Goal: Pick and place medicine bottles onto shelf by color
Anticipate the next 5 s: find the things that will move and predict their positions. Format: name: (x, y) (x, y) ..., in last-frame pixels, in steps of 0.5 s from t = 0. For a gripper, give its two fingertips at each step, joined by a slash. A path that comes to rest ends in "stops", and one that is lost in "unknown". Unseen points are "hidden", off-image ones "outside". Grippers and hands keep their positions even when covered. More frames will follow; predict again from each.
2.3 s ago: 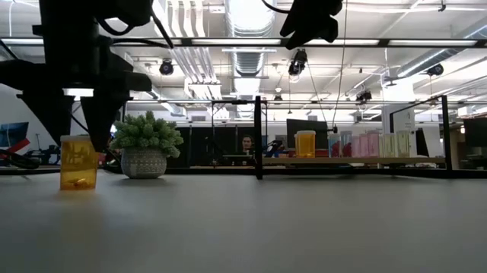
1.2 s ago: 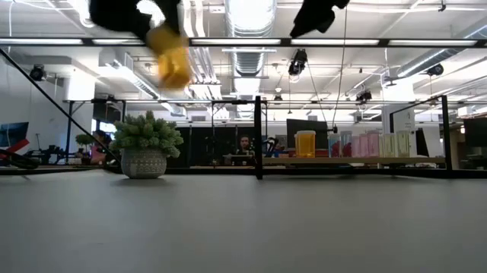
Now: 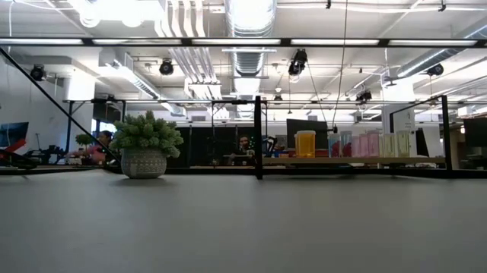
orange medicine bottle: hidden hidden hidden hidden hidden (319, 46) (320, 76) (320, 100) (315, 118) (309, 129) (305, 136)
robot's left gripper: outside outside outside outside outside outside outside outside outside outside (175, 0)/outside
robot's right gripper: outside outside outside outside (301, 22)/(302, 28) (317, 67)/(323, 72) (314, 78)/(324, 86) (314, 106)/(326, 107) (303, 135)/(315, 135) (300, 143)/(313, 143) (295, 138)/(308, 139)

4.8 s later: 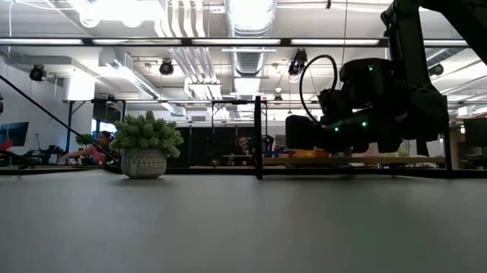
robot's left gripper: outside (180, 5)/(193, 1) (184, 9)/(197, 6) (184, 10)/(197, 6) (184, 10)/(197, 7) (184, 10)/(197, 7) (184, 9)/(197, 6) (183, 8)/(196, 5) (178, 13)/(190, 10) stops
robot's right gripper: (297, 139)/(311, 141) (296, 140)/(310, 141) (298, 147)/(313, 147) (297, 145)/(311, 146) (297, 148)/(313, 148) (295, 140)/(315, 140) (299, 120)/(319, 120) (279, 96)/(292, 108) (287, 110)/(301, 120) (295, 115)/(311, 123) (294, 105)/(310, 114)

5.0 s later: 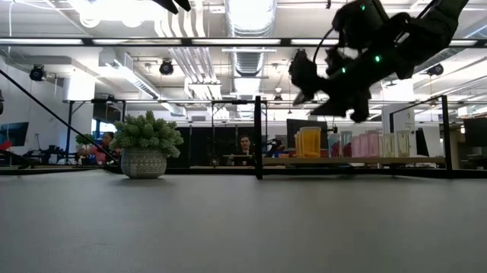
robot's left gripper: (176, 11)/(188, 9) (176, 11)/(188, 9) (176, 11)/(188, 9) (176, 11)/(188, 9) (175, 12)/(186, 10) (161, 4)/outside outside outside (139, 31)/(137, 10) (140, 59)/(137, 37) (140, 60)/(137, 38)
robot's right gripper: (294, 105)/(310, 114) (279, 103)/(295, 109) (275, 102)/(291, 111) (278, 115)/(295, 123) (286, 121)/(303, 128) (279, 98)/(292, 105) (297, 76)/(305, 83) (295, 67)/(301, 79) (304, 82)/(309, 96) (315, 89)/(318, 104) (327, 102)/(330, 117)

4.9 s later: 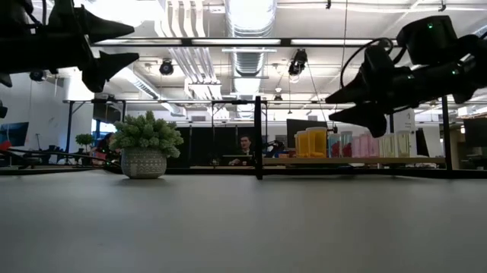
robot's right gripper: (325, 102)/(328, 117) (339, 101)/(339, 118) (342, 89)/(340, 110) (340, 87)/(340, 110) (349, 52)/(342, 69) (367, 48)/(359, 62) (376, 40)/(367, 55) stops

